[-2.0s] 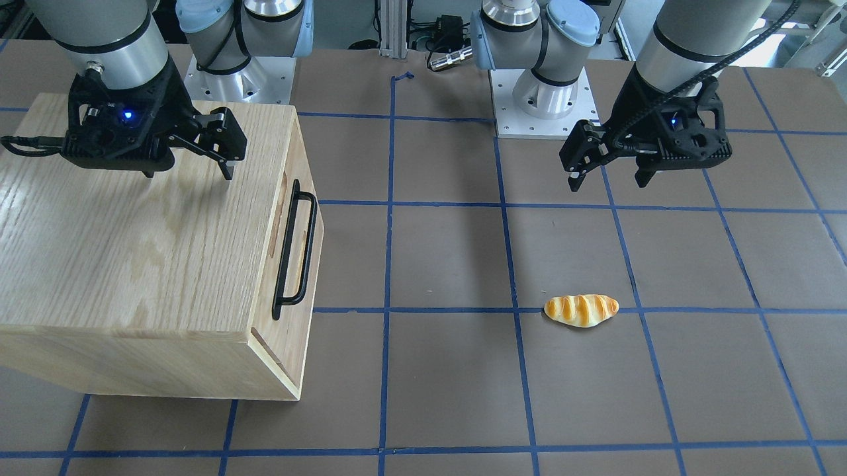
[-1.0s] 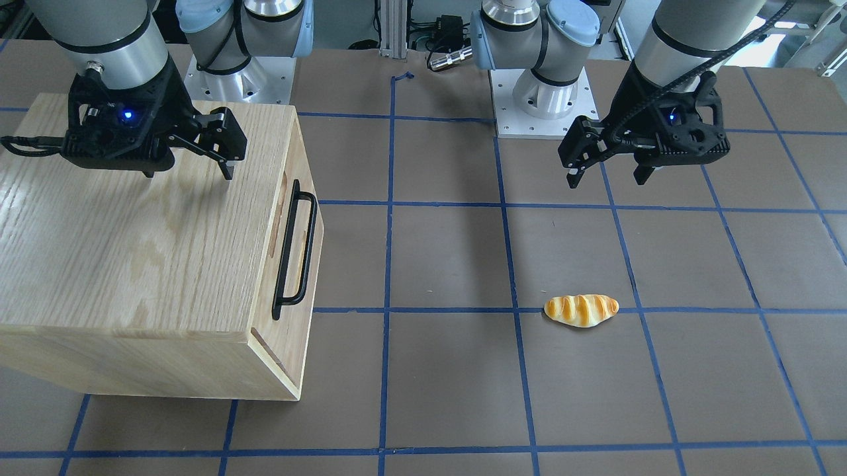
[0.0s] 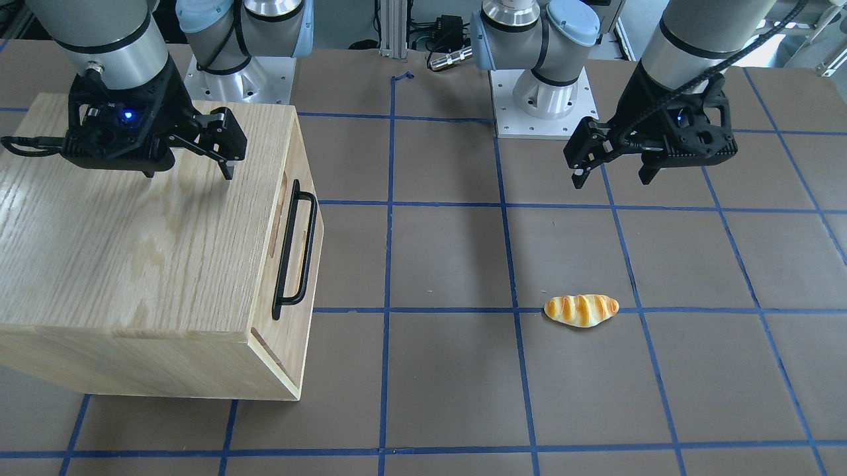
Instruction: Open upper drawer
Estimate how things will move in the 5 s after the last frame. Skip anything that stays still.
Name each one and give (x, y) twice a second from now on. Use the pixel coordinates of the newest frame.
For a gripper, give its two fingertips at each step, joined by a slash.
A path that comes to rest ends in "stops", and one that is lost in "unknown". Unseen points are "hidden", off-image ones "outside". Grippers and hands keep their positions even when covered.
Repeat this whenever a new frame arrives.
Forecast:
robot's left gripper: (640, 180)/(578, 184) (627, 191)/(566, 195) (575, 197)/(512, 200) (508, 197)/(446, 201) (424, 211)/(363, 212) (389, 224)/(328, 222) (373, 236)/(311, 232) (362, 245)/(301, 240) (358, 252)/(298, 247) (359, 256)/(299, 252) (362, 258)/(302, 254)

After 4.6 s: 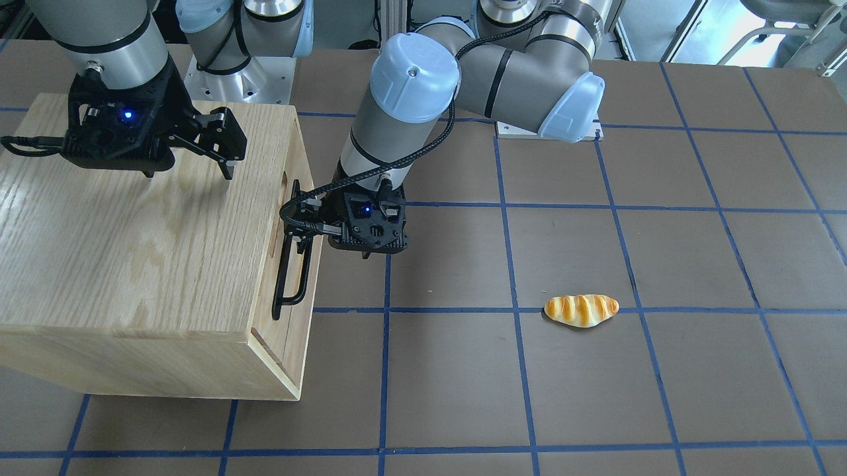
wooden drawer with black handle: (281, 238) (283, 238) (285, 239) (289, 239) (295, 240) (300, 240) (306, 241) (309, 241) (312, 241) stops
robot's left gripper: (360, 257)/(300, 253) (364, 259)/(304, 255) (372, 262)/(311, 258) (376, 263)/(315, 259) (381, 266)/(320, 263) (393, 268)/(332, 267) (403, 272)/(344, 273) (406, 273)/(346, 274) (412, 277)/(353, 277) (417, 278)/(357, 278) (422, 282)/(363, 281)

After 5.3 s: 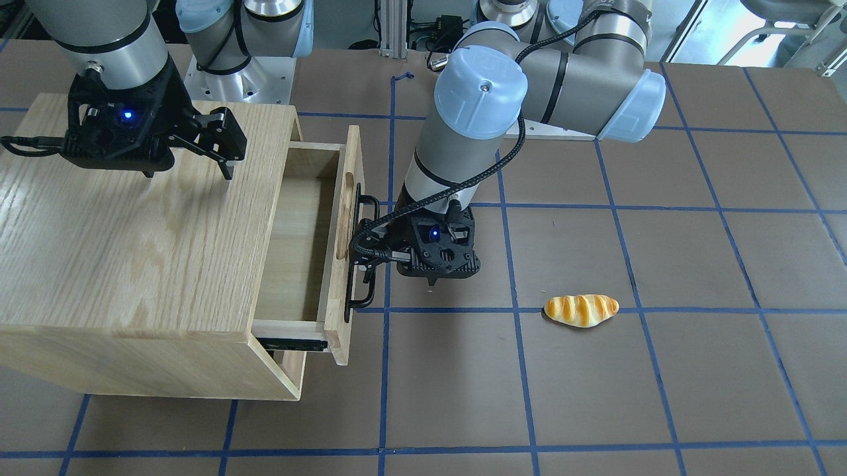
robot's left gripper: (427, 283)/(367, 282) (431, 285)/(371, 283) (440, 287)/(380, 286) (444, 288)/(384, 287) (449, 291)/(388, 289) (458, 291)/(398, 290) (459, 286)/(399, 285) (469, 258)/(404, 257) (544, 253)/(475, 255) (642, 237)/(573, 243) (670, 202)/(605, 210)

